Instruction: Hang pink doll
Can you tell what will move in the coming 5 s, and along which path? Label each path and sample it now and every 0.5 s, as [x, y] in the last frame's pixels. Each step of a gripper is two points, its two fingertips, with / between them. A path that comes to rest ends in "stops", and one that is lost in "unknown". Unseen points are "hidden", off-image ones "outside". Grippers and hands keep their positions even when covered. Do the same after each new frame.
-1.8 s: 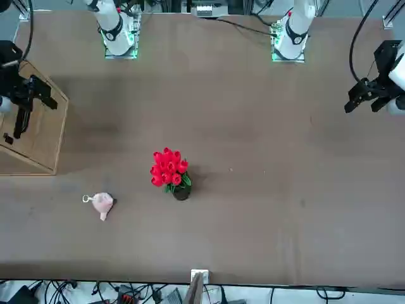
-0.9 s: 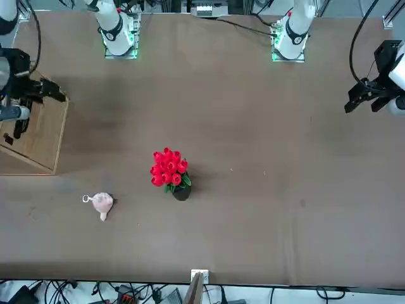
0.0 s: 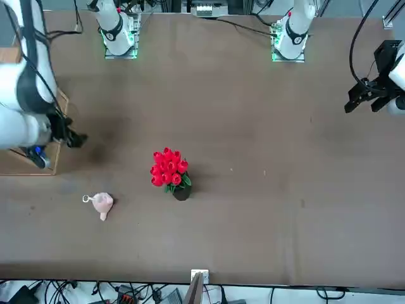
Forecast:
pink plush doll: [102, 203] [102, 203] [102, 203] [102, 203] [102, 203] [101, 203] [101, 203] [102, 203] [102, 203] [103, 203] [83, 189]
left gripper: [80, 145]/[87, 137] [95, 179]/[94, 155] [98, 193]/[99, 169] [102, 206]/[104, 182] [109, 208]/[111, 187] [105, 210]/[109, 192] [105, 210]/[109, 193] [105, 211]/[109, 194] [106, 210]/[109, 196] [106, 208]/[108, 198] [84, 196]/[88, 185]

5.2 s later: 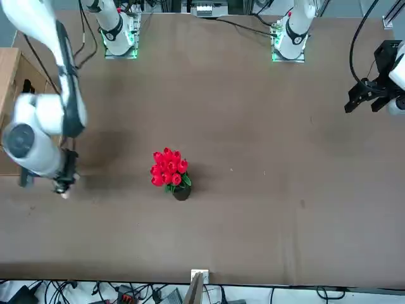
pink plush doll: [65, 181] [47, 158] [35, 152] [32, 149] [33, 146] [34, 148] stops
left gripper: [66, 188]/[72, 177] [47, 164]/[52, 154] [34, 157]/[40, 147] [31, 153]/[37, 144] [32, 149]/[38, 141] [33, 151]/[39, 143] [35, 152]/[41, 144] [40, 152]/[44, 138] [50, 149]/[49, 124] [67, 132]/[61, 128] [61, 111]/[59, 108]

